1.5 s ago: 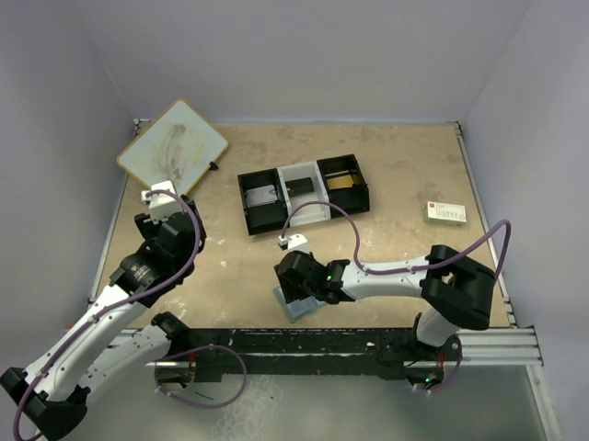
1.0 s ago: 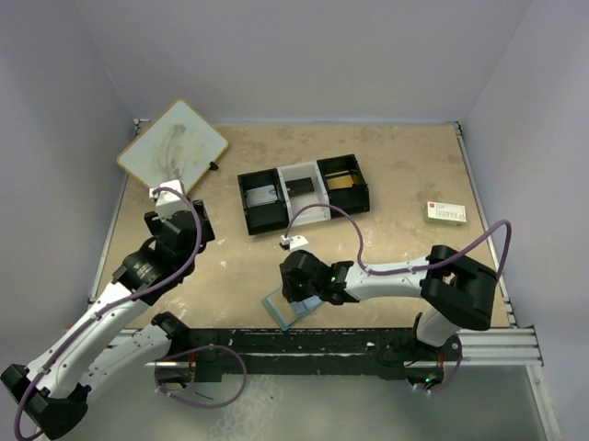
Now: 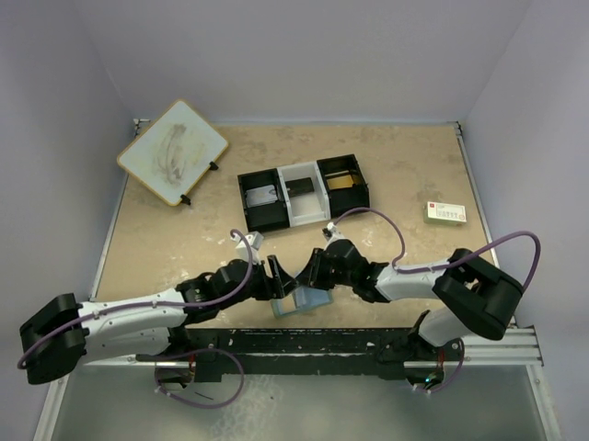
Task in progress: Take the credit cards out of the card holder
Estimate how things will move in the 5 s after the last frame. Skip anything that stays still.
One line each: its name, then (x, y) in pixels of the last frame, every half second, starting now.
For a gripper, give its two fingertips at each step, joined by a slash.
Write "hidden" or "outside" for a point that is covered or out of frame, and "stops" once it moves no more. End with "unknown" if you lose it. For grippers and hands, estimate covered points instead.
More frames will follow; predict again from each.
teal card holder: (301, 292) (301, 293) (302, 293) (308, 291) (315, 289) (315, 289) (315, 289) (315, 289) (311, 290) (306, 291) (306, 291)
robot's left gripper: (281, 284)/(298, 283) (287, 293)/(303, 292) (299, 294)/(311, 292) (306, 290)/(316, 289) (323, 288)/(333, 287) (323, 284)/(335, 286) (249, 267)/(271, 262) (236, 269)/(260, 262) (237, 270)/(261, 264) (263, 278)/(281, 276) (288, 286)/(301, 287)
robot's right gripper: (294, 280)/(298, 281) (295, 281)/(298, 282) (295, 282)/(298, 283) (296, 275)/(306, 278) (314, 266)/(330, 271) (318, 264)/(333, 267) (291, 275)/(310, 274) (288, 280)/(307, 277) (289, 281)/(303, 279) stops

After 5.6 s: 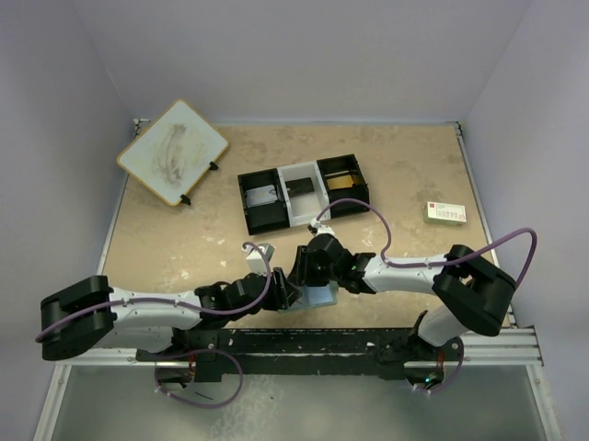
robot's left gripper: (289, 292)/(300, 292) (300, 291)/(304, 292) (300, 291)/(304, 291) (311, 287)/(319, 289) (312, 288)/(322, 290) (274, 279)/(286, 279) (266, 281)/(279, 281) (274, 283)/(286, 284) (284, 285)/(289, 286) stops
robot's right gripper: (288, 279)/(299, 279) (289, 278)/(300, 278) (289, 275)/(305, 275) (308, 263)/(328, 266) (306, 264)/(323, 266) (291, 275)/(301, 275) (292, 284)/(301, 285) (297, 285)/(303, 286) (301, 284)/(304, 285) (302, 285)/(303, 286) (297, 283)/(300, 284)

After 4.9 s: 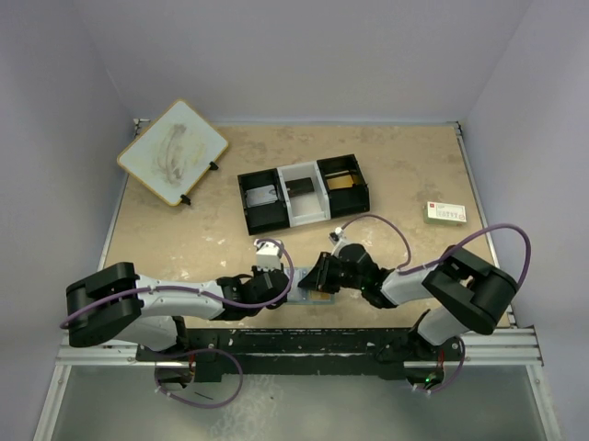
robot's right gripper: (298, 284)/(301, 285) (299, 282)/(299, 282) (301, 282)/(302, 282) (298, 281)/(299, 281) (303, 281)/(303, 281) (307, 281)/(307, 281) (307, 281)/(307, 281) (307, 281)/(307, 281) (304, 281)/(306, 282) (306, 280)/(306, 280) (312, 280)/(313, 281)

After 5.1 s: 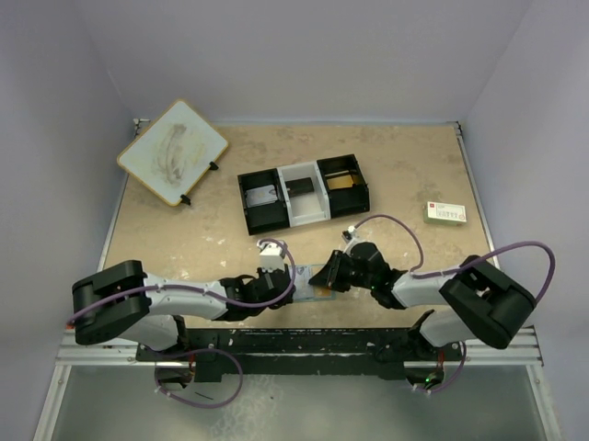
silver credit card: (301, 282) (301, 282) (304, 282) (304, 282) (305, 280) (313, 270) (322, 249) (314, 241) (286, 212) hidden hidden
robot's left gripper: (291, 287)/(294, 287) (292, 287)/(294, 287) (292, 287)/(294, 287) (293, 287)/(295, 287) (293, 287)/(295, 287) (289, 287)/(292, 287) (253, 252)/(277, 252) (196, 225)/(223, 219) (166, 221)/(193, 210) (161, 223)/(188, 212) (153, 223)/(180, 210)
robot's right gripper: (310, 281)/(312, 281) (305, 281)/(307, 282) (311, 280)/(311, 280) (308, 281)/(310, 282) (304, 281)/(304, 281) (315, 270)/(315, 270) (325, 247)/(325, 247) (317, 243)/(317, 243) (285, 213)/(285, 213) (263, 190)/(263, 190) (259, 185)/(259, 185)

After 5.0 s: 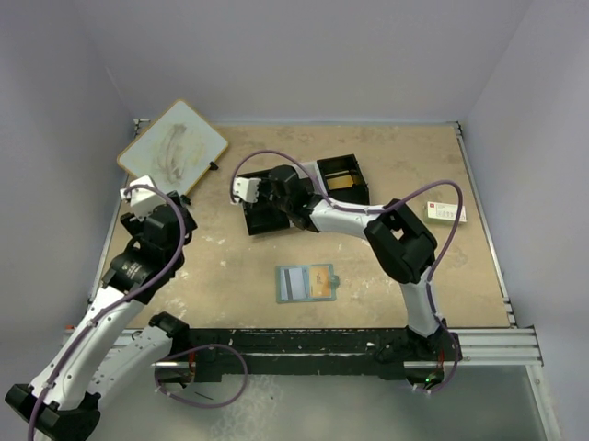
robot's left gripper: (152, 223)/(179, 210) (145, 224)/(172, 209) (140, 226)/(166, 210) (144, 225)/(171, 210) (146, 225)/(173, 210) (173, 222)/(201, 213) (251, 239)/(274, 242) (279, 255)/(301, 262) (283, 266)/(303, 273) (288, 290)/(304, 297) (312, 304)/(329, 311)
robot's right gripper: (259, 184)/(259, 184) (260, 183)/(260, 183) (262, 188)/(262, 188) (263, 194)/(264, 187) (261, 188)/(262, 177) (299, 213)/(310, 208) (307, 288)/(317, 287) (317, 303)/(329, 304) (319, 279)/(330, 284) (306, 260)/(317, 263) (288, 266)/(299, 264)

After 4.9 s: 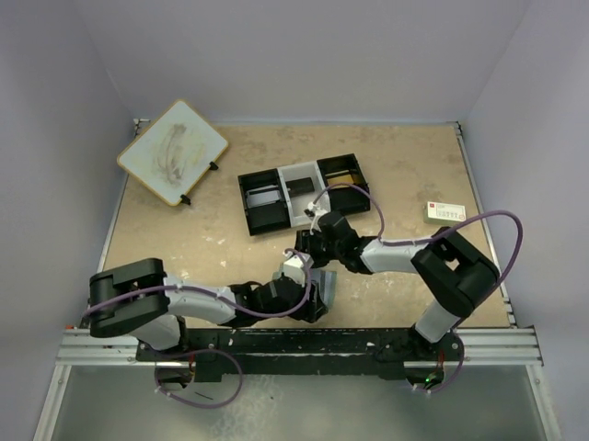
robot's left gripper: (310, 303)/(327, 309) (295, 294)/(312, 300) (279, 293)/(290, 296) (281, 286)/(291, 288) (282, 286)/(286, 287) (283, 287)/(285, 287) stops
robot's right gripper: (288, 265)/(298, 263) (302, 259)/(313, 258) (300, 274)/(306, 275) (299, 283)/(303, 284) (299, 283)/(302, 284) (298, 282)/(302, 284) (301, 284)/(301, 284) stops

